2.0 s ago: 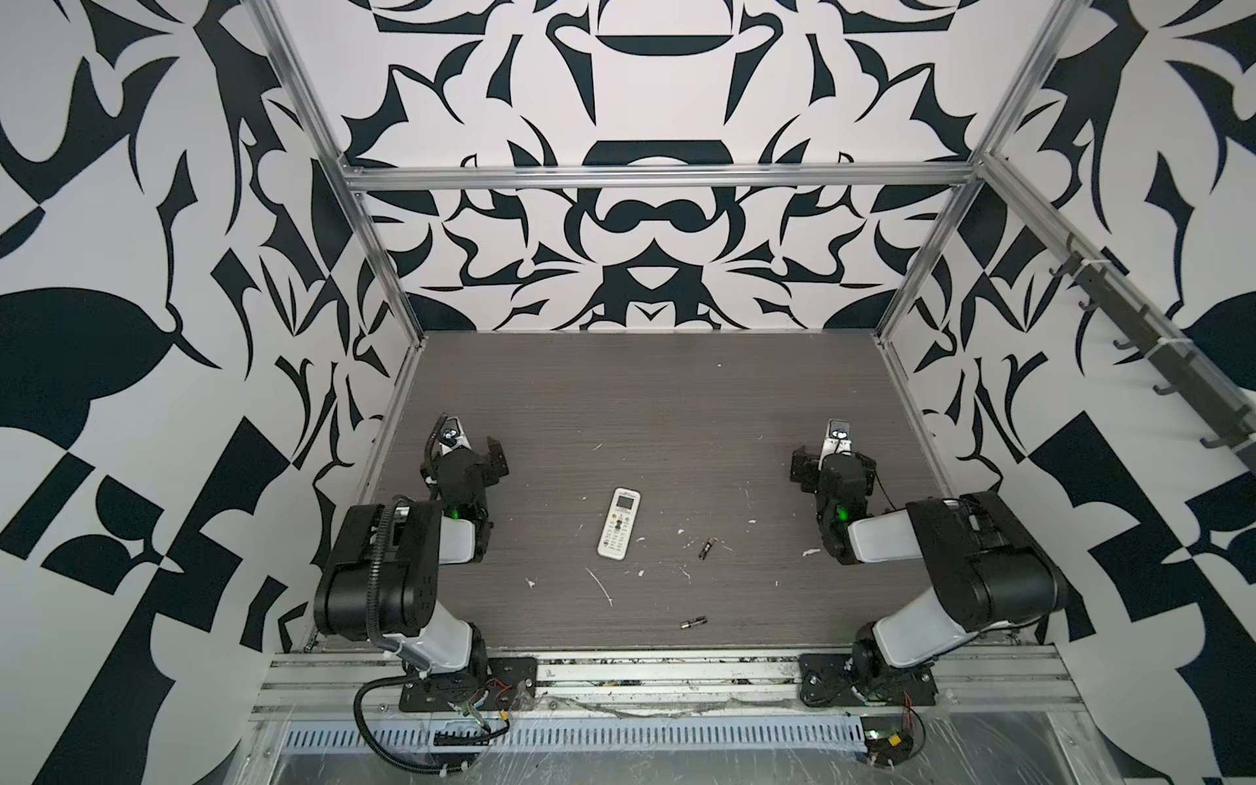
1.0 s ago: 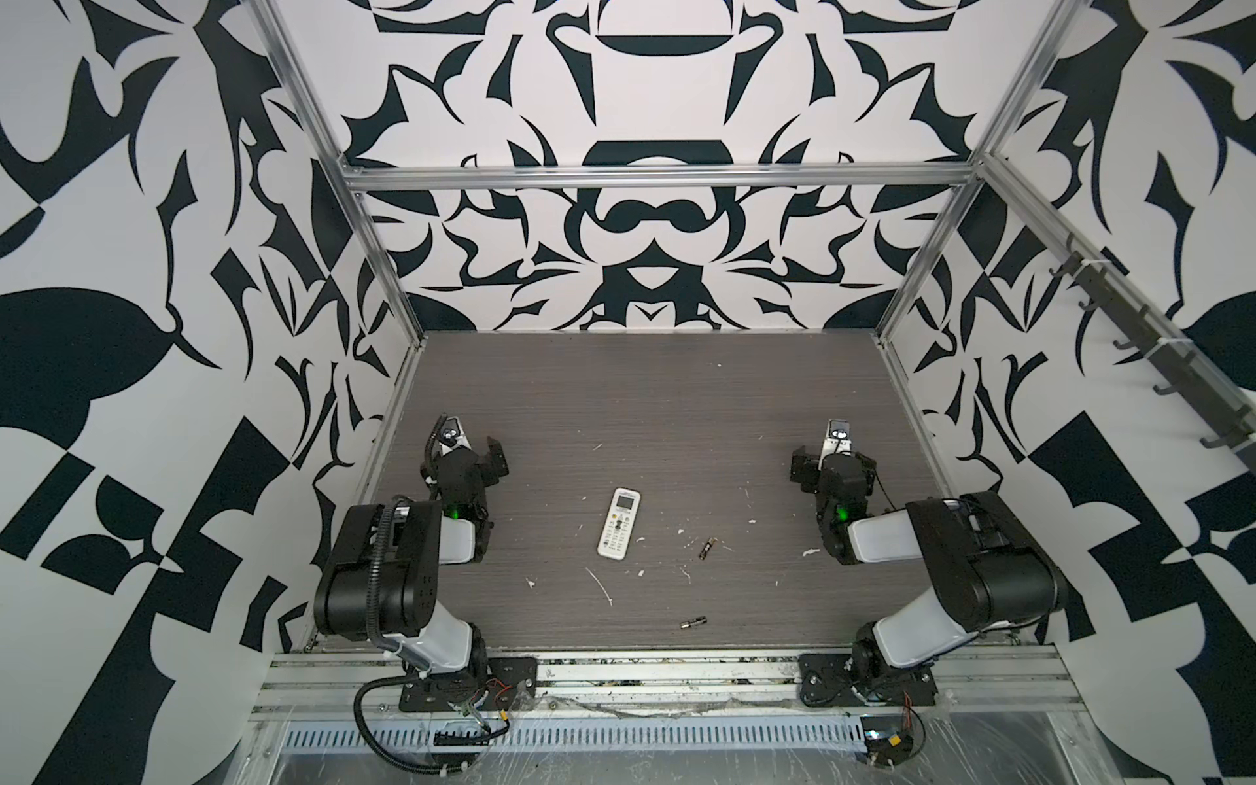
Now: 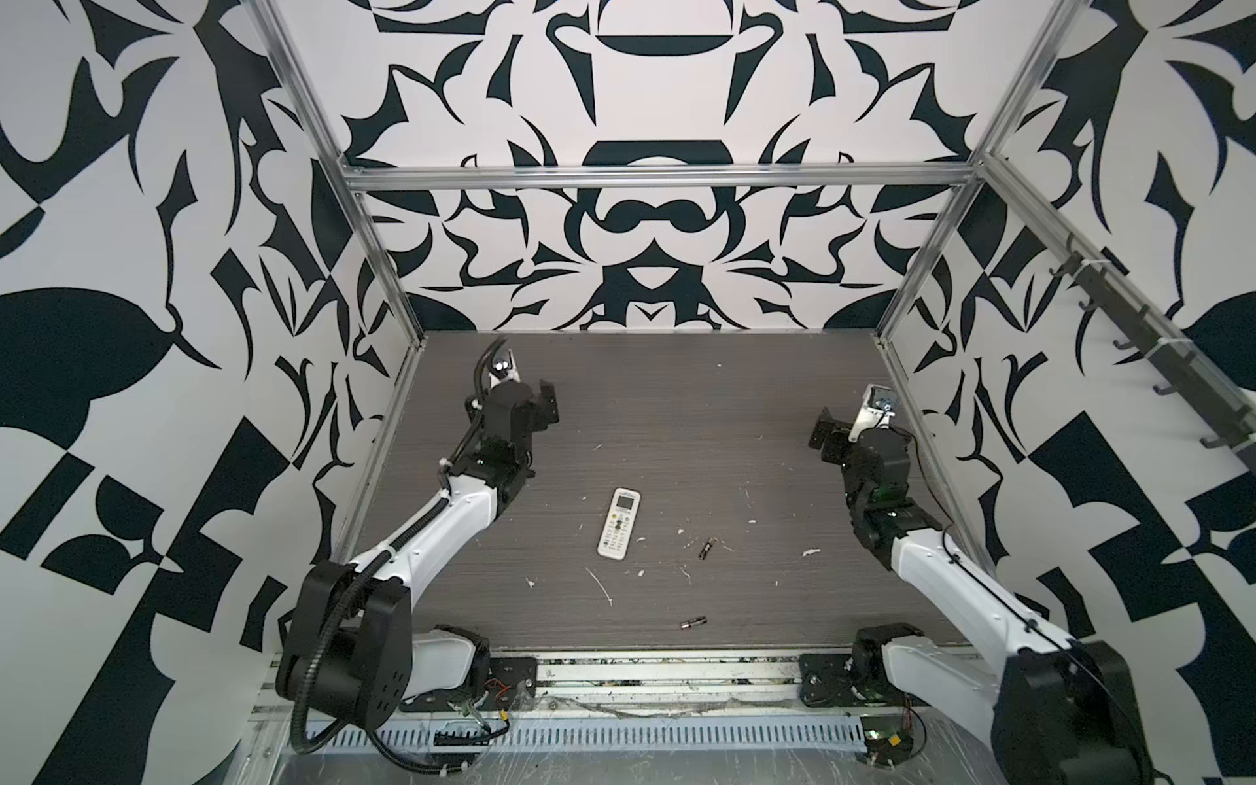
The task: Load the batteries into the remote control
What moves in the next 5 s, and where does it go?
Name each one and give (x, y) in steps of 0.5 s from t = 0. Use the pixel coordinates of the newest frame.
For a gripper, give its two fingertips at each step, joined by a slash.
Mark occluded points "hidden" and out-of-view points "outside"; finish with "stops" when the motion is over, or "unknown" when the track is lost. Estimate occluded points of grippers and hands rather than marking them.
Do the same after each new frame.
white remote control: (618, 522) (618, 522) (618, 522) (618, 522) (617, 522) (618, 514) (628, 475) (644, 439) (656, 427) stops
robot's left gripper: (486, 393)/(538, 385) (574, 454)/(622, 453) (603, 497)/(646, 502) (601, 501)/(637, 507) (608, 505)/(636, 510) (608, 502)/(633, 506) (619, 447)/(644, 447) (644, 411)/(661, 417) (656, 401)/(666, 409) stops
robot's right gripper: (824, 411)/(879, 423) (733, 457)/(776, 446) (711, 483)/(747, 474) (709, 482)/(745, 474) (711, 481)/(748, 472) (717, 478)/(756, 469) (706, 475)/(736, 458) (665, 459)/(673, 430) (652, 469)/(648, 436) (649, 475)/(642, 449) (647, 472)/(643, 452)

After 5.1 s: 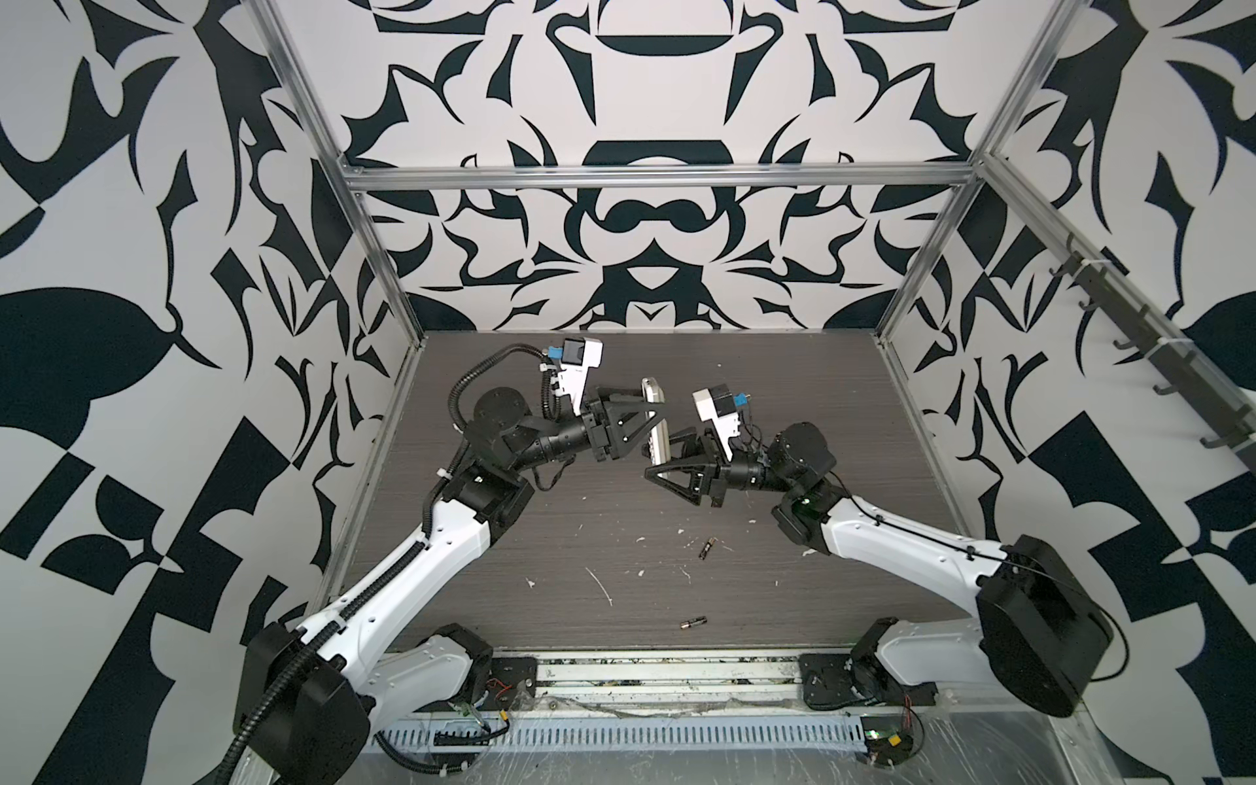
white remote control: (656, 422) (665, 406) (668, 406) (669, 406) (668, 406) (668, 406) (667, 406) (664, 406) (654, 408) (630, 419) (628, 457)
beige battery cover: hidden (671, 422) (672, 422) (673, 422) (672, 422) (671, 422) (671, 422) (668, 422) (660, 424) (636, 437) (632, 474)
robot's left gripper: (654, 395)/(666, 408) (629, 389)/(658, 394) (640, 378)/(668, 379) (659, 384)/(682, 385) (662, 385)/(681, 386) (659, 381)/(681, 382) (662, 378)/(676, 378) (664, 380)/(674, 380) (655, 378)/(664, 377) (631, 389)/(638, 388) (635, 427)/(639, 424)
robot's right gripper: (647, 471)/(643, 451) (651, 442)/(665, 426) (657, 438)/(676, 425) (653, 441)/(673, 428) (652, 440)/(672, 427) (651, 440)/(671, 427) (652, 440)/(671, 426) (651, 441)/(671, 427) (645, 451)/(680, 418) (666, 473)/(692, 427) (661, 471)/(681, 403)

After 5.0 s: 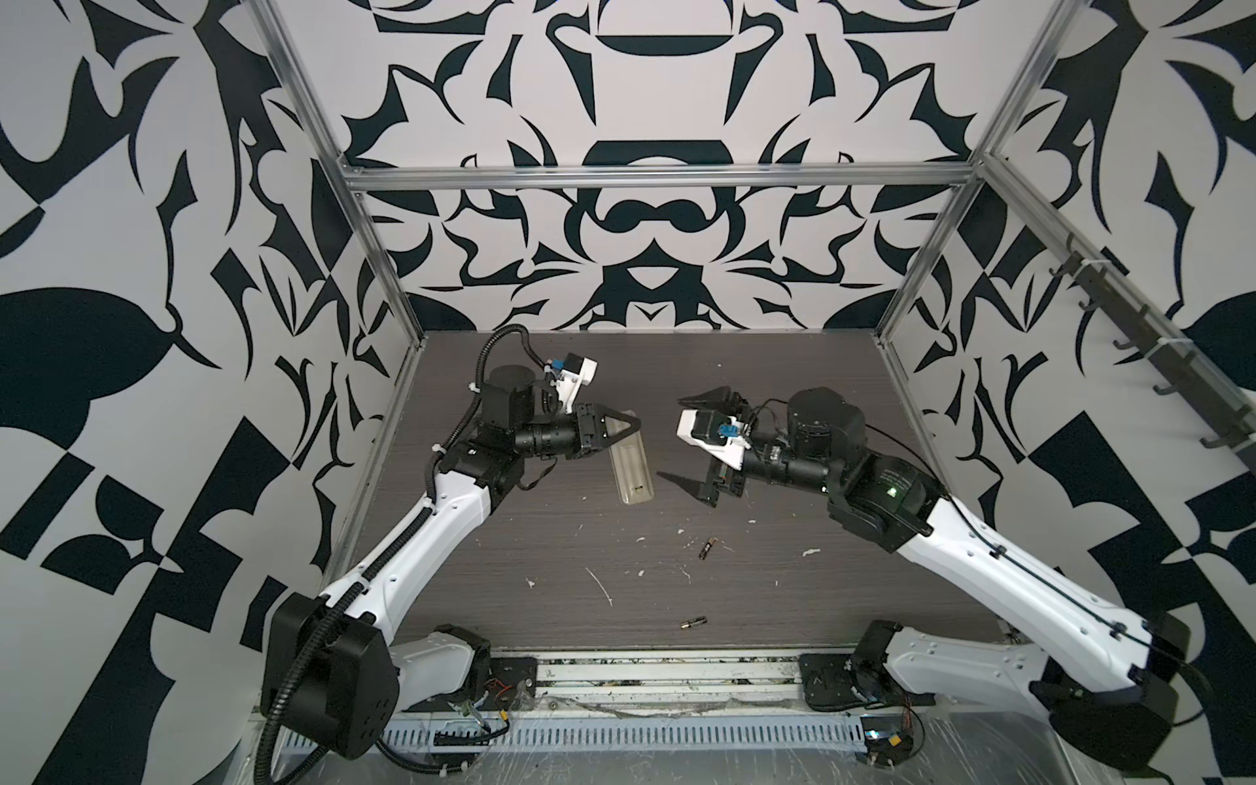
robot's right gripper: (659, 472)/(677, 404) (639, 509)/(642, 439) (638, 507)/(640, 439) (634, 507)/(635, 441) (631, 507)/(632, 440) (630, 503)/(630, 438) (629, 500)/(630, 438) (630, 499)/(632, 437) (630, 498)/(633, 436) (631, 496)/(635, 435) (633, 484)/(640, 424)

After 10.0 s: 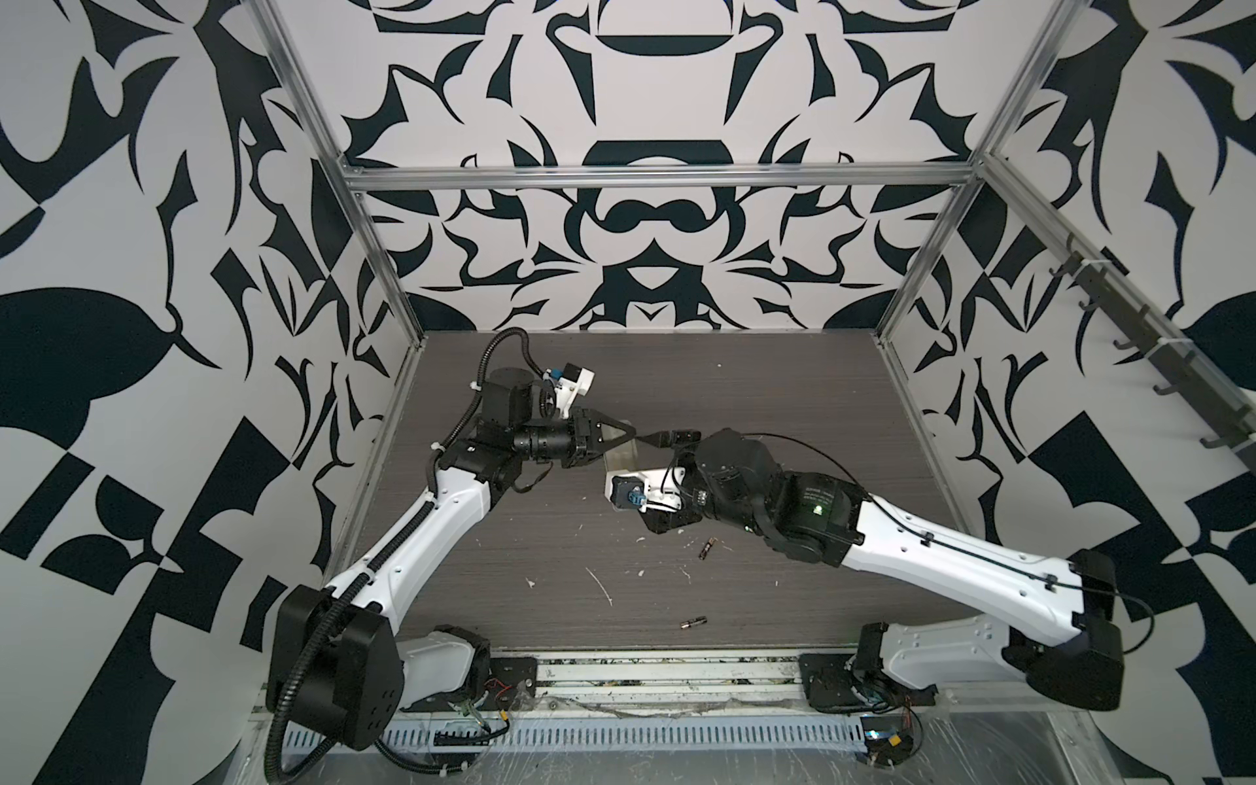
white remote control: (620, 463) (620, 463) (620, 464) (618, 467) (618, 467) (617, 468) (616, 469) (616, 469) (616, 469) (609, 471) (597, 475)
beige battery cover: (624, 481) (624, 481) (624, 481) (622, 485) (622, 485) (621, 486) (620, 486) (621, 489) hidden hidden (650, 616)
robot's left gripper: (632, 440)/(636, 436) (632, 439)/(636, 435) (632, 439)/(636, 435) (631, 441)/(635, 437) (631, 441)/(635, 437) (629, 443)/(633, 438) (628, 443)/(632, 438) (627, 442)/(631, 437) (626, 440)/(630, 435) (625, 439)/(629, 434) (603, 437)/(607, 432)

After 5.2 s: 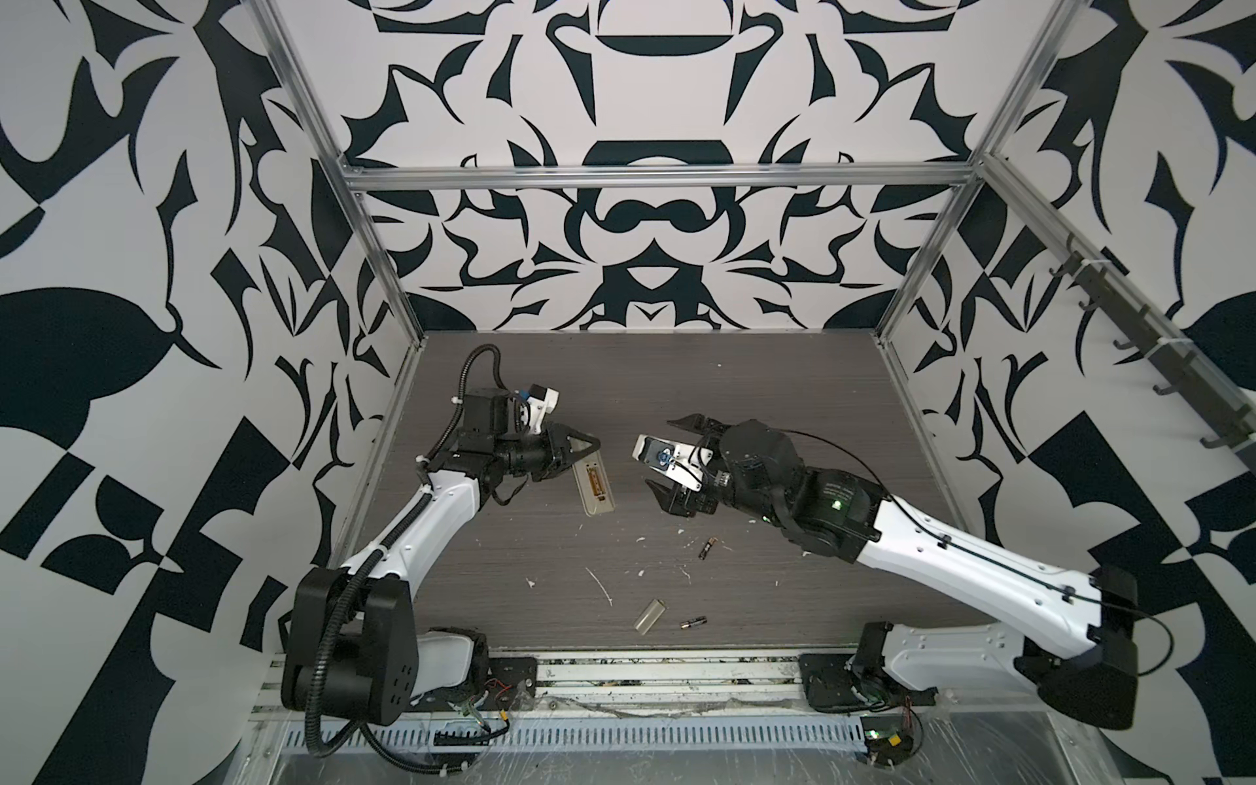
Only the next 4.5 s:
white remote control: (591, 477) (594, 484) (597, 491) (604, 498) (611, 505) stops
robot's left gripper: (595, 450)/(600, 445) (585, 448)/(591, 444) (598, 464)/(603, 460) (614, 474)/(619, 472) stops
robot's right gripper: (647, 480)/(667, 424) (688, 486)/(729, 458) (701, 530)/(741, 517) (696, 541)/(729, 533) (695, 542)/(720, 535) (701, 540)/(721, 536) (702, 545)/(720, 542) (705, 548)/(712, 547) (703, 554)/(708, 552) (708, 568)/(715, 564)

